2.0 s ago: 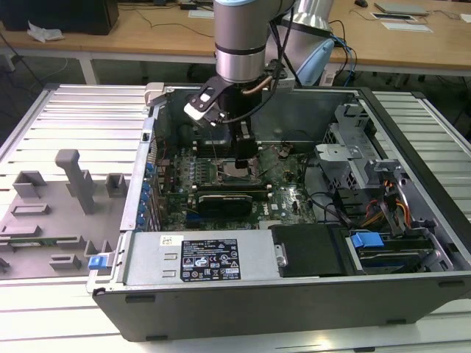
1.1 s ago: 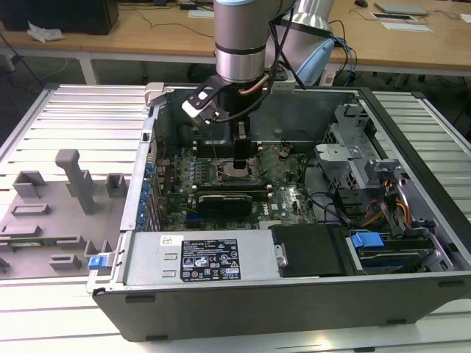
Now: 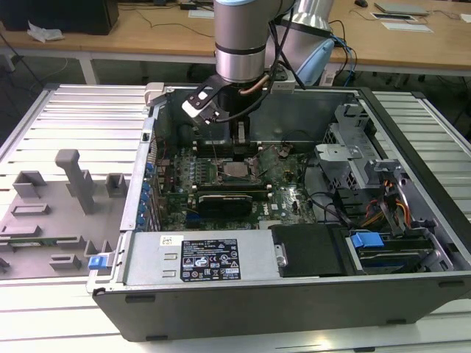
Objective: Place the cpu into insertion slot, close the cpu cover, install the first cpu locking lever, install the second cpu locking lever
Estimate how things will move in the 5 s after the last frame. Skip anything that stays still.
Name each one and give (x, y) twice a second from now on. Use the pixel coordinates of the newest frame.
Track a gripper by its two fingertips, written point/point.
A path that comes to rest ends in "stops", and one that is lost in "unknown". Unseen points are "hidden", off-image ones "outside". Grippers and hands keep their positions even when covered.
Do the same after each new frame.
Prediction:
gripper: (238, 160)/(238, 160) (239, 157)/(239, 157) (239, 151)/(239, 151) (239, 147)/(239, 147) (239, 147)/(239, 147) (239, 147)/(239, 147) (244, 147)/(244, 146) (264, 147)/(264, 147) (279, 147)/(279, 147) (285, 147)/(285, 147) (288, 150)/(288, 150)

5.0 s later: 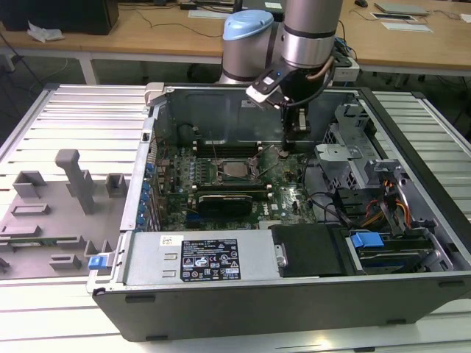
metal CPU socket cover: (264, 161) (264, 161) (264, 161) (264, 161) (264, 161) (262, 160) (259, 159) (256, 158) (252, 158) (246, 163) (240, 167)
gripper: (288, 150)/(288, 150) (287, 153)/(287, 153) (286, 153)/(286, 153) (285, 154)/(285, 154) (285, 156)/(285, 156) (279, 156)/(279, 156) (278, 156)/(278, 156) (268, 156)/(268, 156) (260, 156)/(260, 156) (255, 156)/(255, 156) (252, 156)/(252, 156)

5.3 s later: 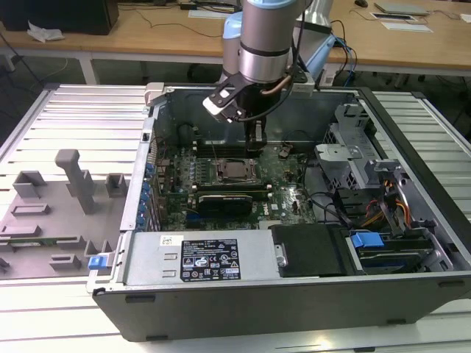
gripper: (249, 157)/(249, 157) (246, 160)/(246, 160) (242, 162)/(242, 161) stops

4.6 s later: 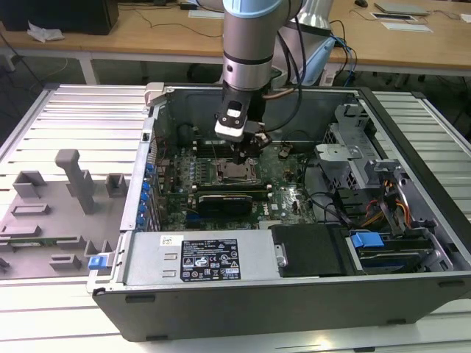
gripper: (240, 162)/(239, 162) (240, 162)/(239, 162) (240, 163)/(239, 163) (240, 163)/(239, 163) (240, 163)/(239, 163) (240, 164)/(239, 164) (240, 164)/(239, 164) (240, 164)/(239, 164) (239, 167)/(239, 167) (236, 169)/(236, 169) (226, 170)/(225, 170)

